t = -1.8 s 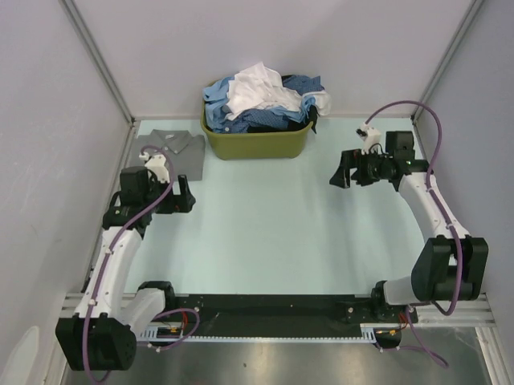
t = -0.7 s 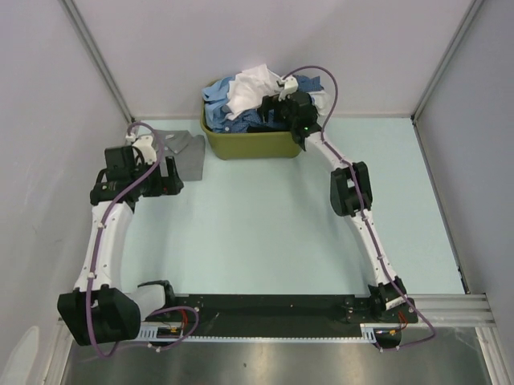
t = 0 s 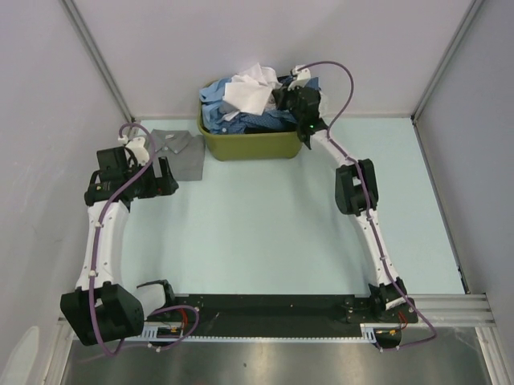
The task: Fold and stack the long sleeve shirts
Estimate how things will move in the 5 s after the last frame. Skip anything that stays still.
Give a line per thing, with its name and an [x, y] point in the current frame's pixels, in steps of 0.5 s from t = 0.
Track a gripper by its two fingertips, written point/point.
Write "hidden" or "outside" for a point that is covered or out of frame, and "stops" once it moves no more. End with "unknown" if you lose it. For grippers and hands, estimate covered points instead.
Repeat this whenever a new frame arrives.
white long sleeve shirt: [261, 92] [266, 92] [273, 89] [281, 103] [281, 111] [281, 118] [295, 99] [328, 88] [320, 100] [309, 108] [299, 115]
light blue shirt: [230, 104] [229, 103] [227, 102] [226, 102] [227, 101] [229, 101] [234, 98] [259, 102] [259, 116] [250, 112] [238, 98]
dark blue checked shirt: [269, 108] [273, 115] hidden hidden hidden hidden hidden [253, 104] hidden hidden hidden
robot's left gripper: [150, 188]/[176, 185] [157, 185]/[182, 183] [164, 181]/[187, 179] [163, 180]/[187, 178] [164, 184]/[187, 182] [165, 185]/[188, 184] [166, 187]/[189, 185] [170, 181]/[192, 180] [229, 103]/[248, 115] [272, 93]/[275, 95] [213, 75]/[213, 75]
robot's right gripper: [274, 90]/[274, 90] [286, 29]/[286, 29] [295, 4]/[295, 4] [291, 25]/[295, 24] [299, 80]/[322, 73] [307, 101]/[322, 98] [323, 48]/[323, 48] outside [293, 9]/[293, 9] outside [287, 31]/[289, 31]

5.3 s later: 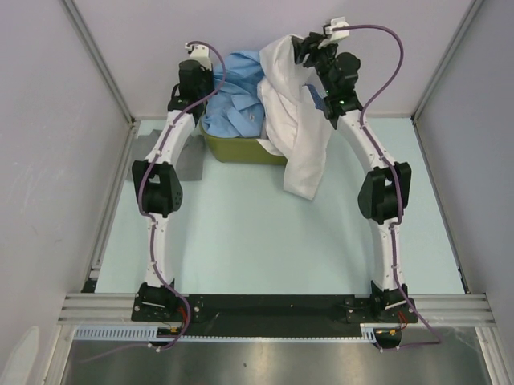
white long sleeve shirt: [296, 119] [297, 126] [298, 127] [342, 92] [352, 95] [329, 129] [300, 177] [287, 201] [287, 201] [287, 202] [290, 205]
light blue shirt: [237, 98] [238, 101] [242, 103] [247, 103] [251, 102] [253, 101] stops
robot's left gripper: [210, 80]/[210, 80] [217, 84]/[217, 84] [228, 89]/[228, 89] [219, 88]/[235, 93] [193, 42]/[223, 50] [195, 93]/[221, 100] [201, 152]/[222, 169] [207, 171]/[226, 185] [204, 174]/[224, 187] [204, 175]/[224, 189] [227, 199]/[241, 218]
robot's right gripper: [294, 38]/[310, 34] [291, 108]/[311, 101] [293, 113]/[293, 113] [404, 3]/[404, 3] outside outside [326, 184]/[350, 174] [301, 172]/[322, 169] [288, 157]/[306, 151] [290, 180]/[290, 180] [338, 177]/[354, 178]

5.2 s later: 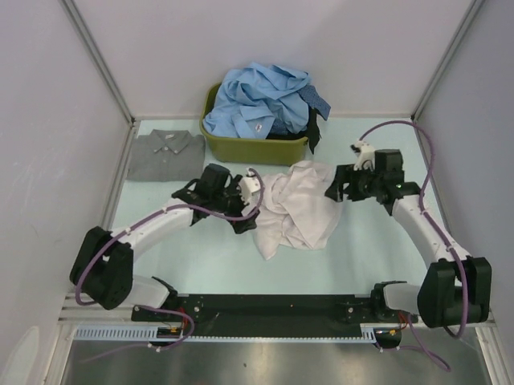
white long sleeve shirt: [291, 207] [292, 208] [294, 204] [326, 188] [329, 186] [293, 205] [295, 211] [295, 209] [297, 196] [298, 183] [297, 183]
robot's left gripper: [246, 204]/[256, 226] [269, 216]/[271, 220] [257, 214]/[257, 214] [232, 201]/[238, 217] [262, 187]/[272, 207] [250, 203]/[264, 220] [244, 220]/[258, 236] [241, 220]/[241, 220] [244, 90]/[244, 90] [255, 55]/[255, 55] [290, 69]/[290, 69]
robot's right gripper: [325, 194]/[343, 191] [314, 206]/[333, 202] [318, 184]/[318, 184] [368, 135]/[368, 135] [318, 153]/[318, 153] [342, 184]/[355, 184] [334, 199]/[353, 199] [332, 199]/[351, 195] [309, 184]/[327, 165] [277, 187]/[291, 159] [297, 201]/[298, 167]

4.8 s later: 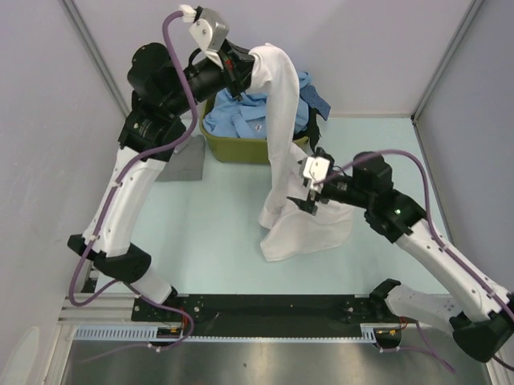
white long sleeve shirt: [296, 181] [299, 184] [300, 191] [322, 177] [349, 192] [341, 196] [324, 194] [320, 230] [312, 239] stops
robot's left gripper: [273, 57]/[273, 57] [304, 86]/[304, 86] [315, 105]/[315, 105] [244, 118]/[262, 136] [273, 196]/[286, 215] [297, 183]/[301, 189] [260, 145]/[260, 145] [216, 269]/[216, 272] [235, 200]/[242, 217] [243, 173]/[258, 184] [256, 177]/[270, 180]
robot's right gripper: [287, 196]/[297, 164] [289, 210]/[275, 185] [269, 193]/[258, 182] [345, 119]/[345, 119] [396, 171]/[396, 171] [412, 167]/[412, 167] [390, 188]/[390, 188] [387, 263]/[395, 237] [343, 200]/[352, 192] [313, 191]/[318, 188] [317, 205]/[317, 205]

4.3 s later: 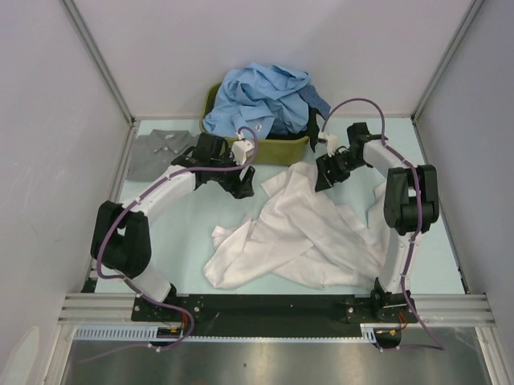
robot's left gripper: [241, 181]/[253, 193] [254, 172]/[268, 177] [261, 179]/[276, 180] [276, 176]/[284, 176] [290, 209]/[290, 209] [292, 230]/[297, 235] [254, 193]/[266, 203] [206, 176]/[221, 182] [204, 178]/[220, 184] [199, 183]/[217, 192] [237, 214]/[249, 231]
robot's right gripper: [316, 190]/[326, 184] [318, 204]/[318, 204] [318, 213]/[318, 213] [324, 228]/[324, 228] [331, 215]/[340, 212] [301, 181]/[312, 176] [275, 191]/[287, 183] [267, 187]/[278, 178] [282, 193]/[293, 181] [277, 200]/[281, 194] [293, 171]/[293, 171]

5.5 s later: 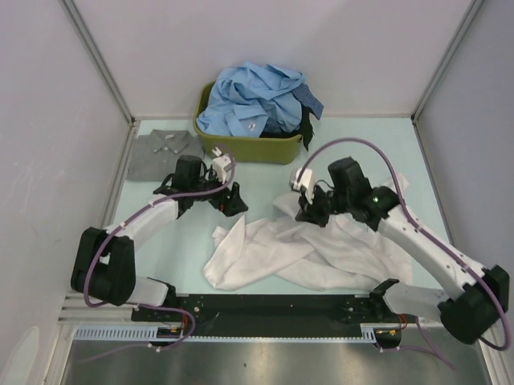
white long sleeve shirt: [312, 246] [312, 248] [312, 246] [310, 240] [310, 240] [309, 236] [315, 238] [327, 236] [339, 229] stops
robot's left gripper: [234, 195]/[248, 208] [275, 204]/[278, 228] [287, 207]/[287, 207] [266, 162]/[266, 162] [261, 158]/[261, 158] [257, 150]/[257, 150] [265, 230]/[261, 251] [232, 233]/[233, 252] [225, 236]/[225, 260] [227, 252]/[226, 268] [228, 226]/[228, 226]
robot's right gripper: [297, 217]/[297, 217] [299, 223]/[299, 223] [300, 217]/[300, 217] [305, 194]/[318, 176] [304, 201]/[312, 182] [305, 190]/[305, 190] [321, 177]/[321, 177] [344, 177]/[344, 177] [369, 156]/[369, 156] [368, 158]/[368, 158] [374, 146]/[374, 146]

